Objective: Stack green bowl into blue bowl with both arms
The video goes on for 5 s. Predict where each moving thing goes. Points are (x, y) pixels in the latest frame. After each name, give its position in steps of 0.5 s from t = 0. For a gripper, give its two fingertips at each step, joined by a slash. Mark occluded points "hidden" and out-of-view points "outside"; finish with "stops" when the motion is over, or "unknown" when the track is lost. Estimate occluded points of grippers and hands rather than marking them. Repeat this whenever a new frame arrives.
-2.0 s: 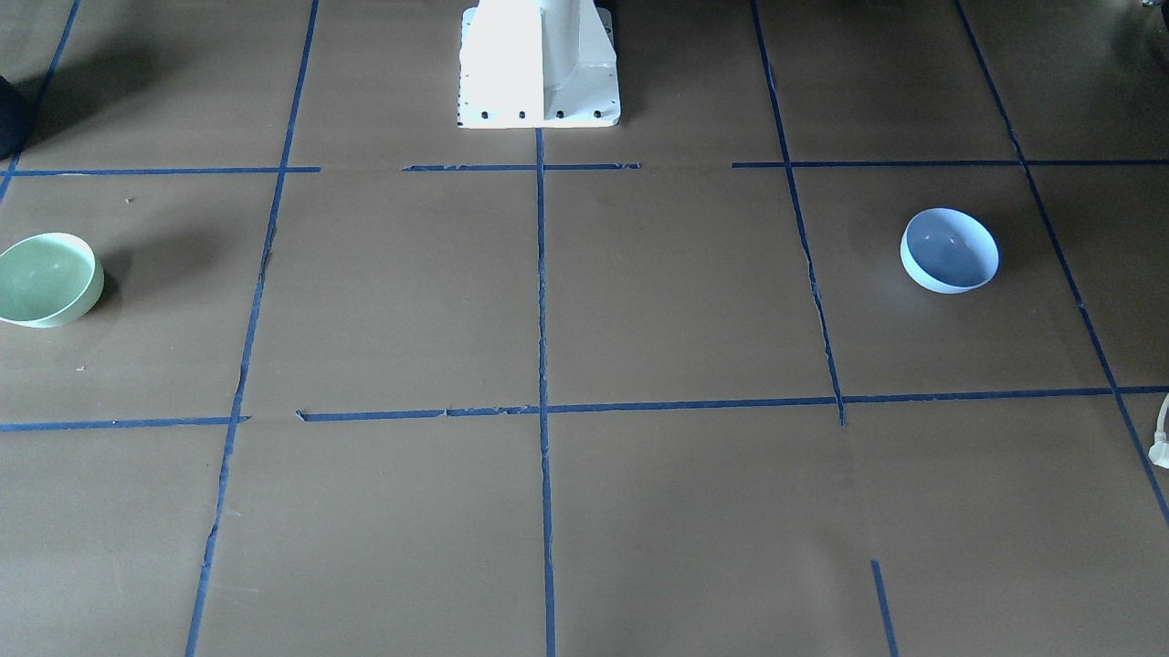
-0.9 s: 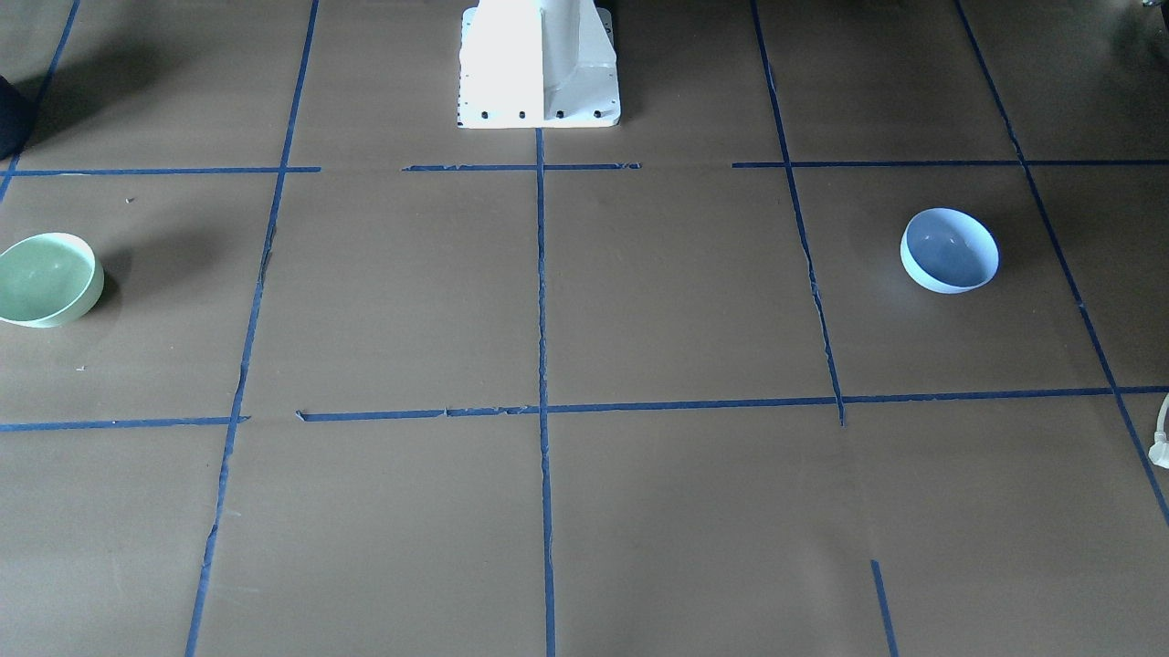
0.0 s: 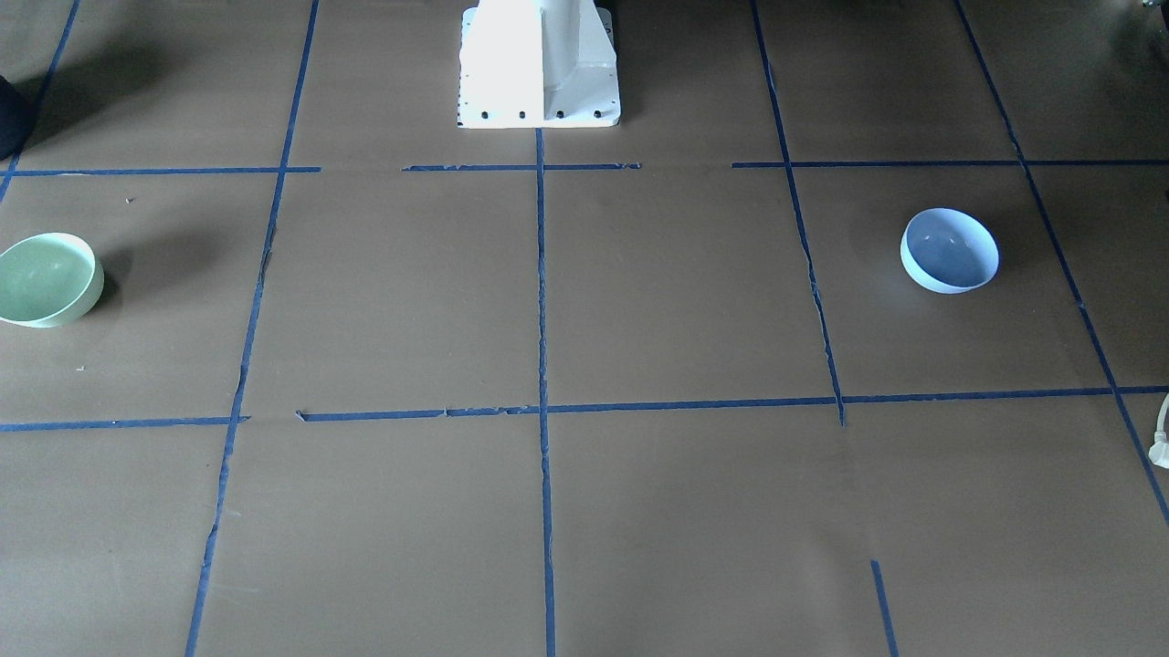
blue bowl: (950, 252) (950, 252) (948, 252) (943, 252) (844, 266) (683, 290) (600, 294) (565, 285) (543, 280) stops
robot's left gripper: outside/(1167, 205) (1110, 246)/(1058, 240) (1033, 256)/(988, 252) (988, 260)/(952, 256) (917, 285)/(915, 285) (743, 311)/(740, 311) (588, 293)/(585, 293) (578, 287)/(575, 288) (578, 283)/(568, 283) (597, 268)/(543, 265) (663, 276)/(601, 272)
robot's right gripper: outside outside outside outside outside outside outside outside outside outside (15, 283)/outside

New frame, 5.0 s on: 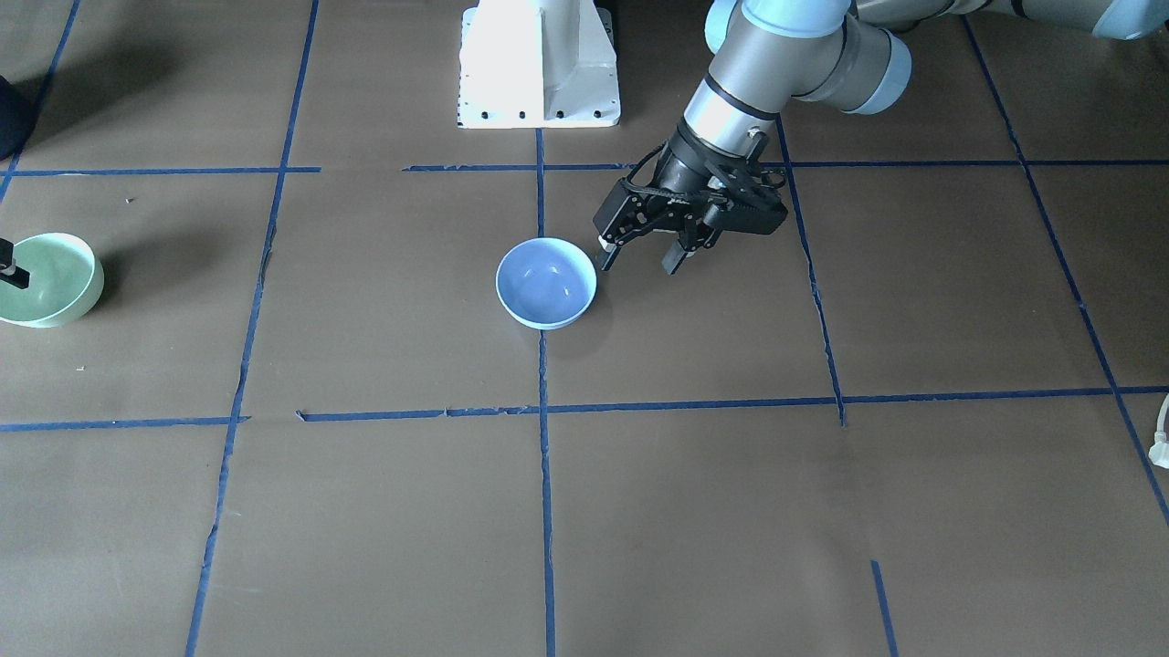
green bowl: (47, 281) (47, 281) (47, 281) (67, 279) (182, 265) (295, 256) (408, 253) (520, 249) (559, 252) (555, 257) (552, 262)
robot's left gripper: (658, 274)/(597, 269) (683, 286)/(623, 285) (686, 290)/(626, 290) (686, 291)/(626, 291) (684, 286)/(624, 284) (697, 279)/(635, 273) (705, 274)/(643, 266) stops
robot's right gripper: (14, 283)/outside (9, 274)/outside (44, 274)/outside (39, 281)/(12, 283) (87, 275)/(83, 276) (337, 257)/(333, 258) (513, 246)/(509, 246) (527, 251)/(522, 251) (523, 254)/(519, 253) (521, 262)/(516, 261) (519, 266)/(514, 266)

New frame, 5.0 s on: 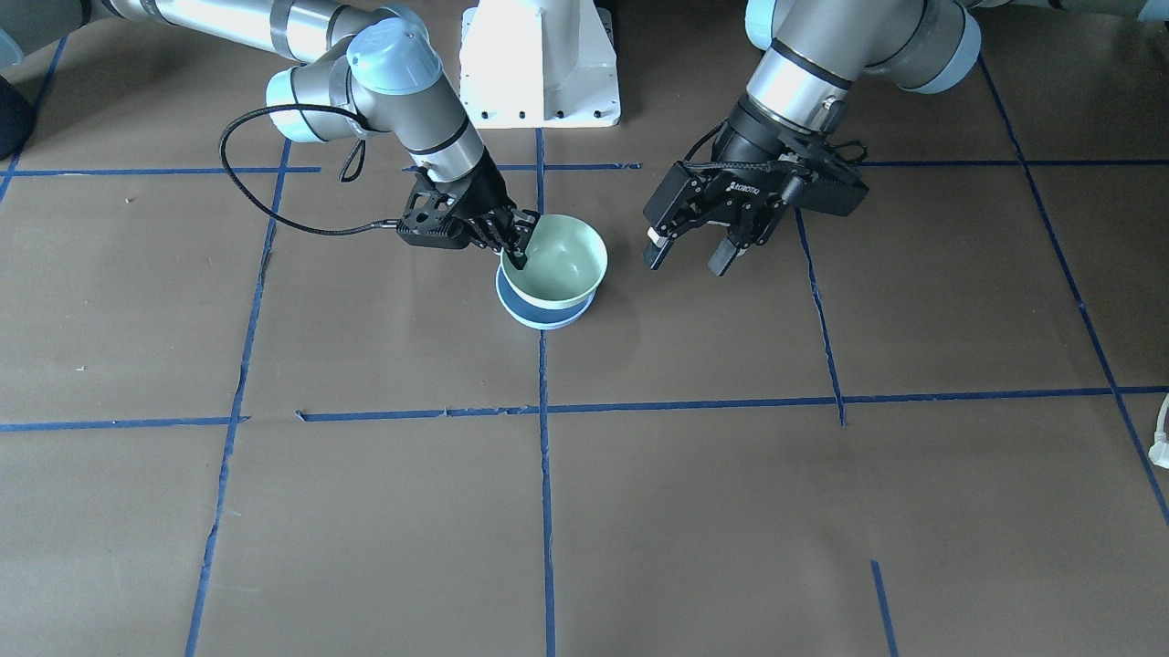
blue bowl: (546, 285) (533, 279) (519, 276) (506, 274) stops
green bowl: (553, 261) (533, 266) (518, 266) (504, 265) stops
robot's left gripper: (709, 276)/(649, 269) (712, 278)/(651, 272) (714, 282)/(654, 277) (734, 286)/(675, 283) (840, 292)/(777, 287) (1058, 268)/(989, 253) outside outside outside outside/(1160, 183) outside/(1165, 193)
robot's right gripper: (519, 266)/(515, 265) (509, 271)/(489, 268) (447, 250)/(397, 243) (286, 260)/(232, 253) outside outside outside outside outside outside outside

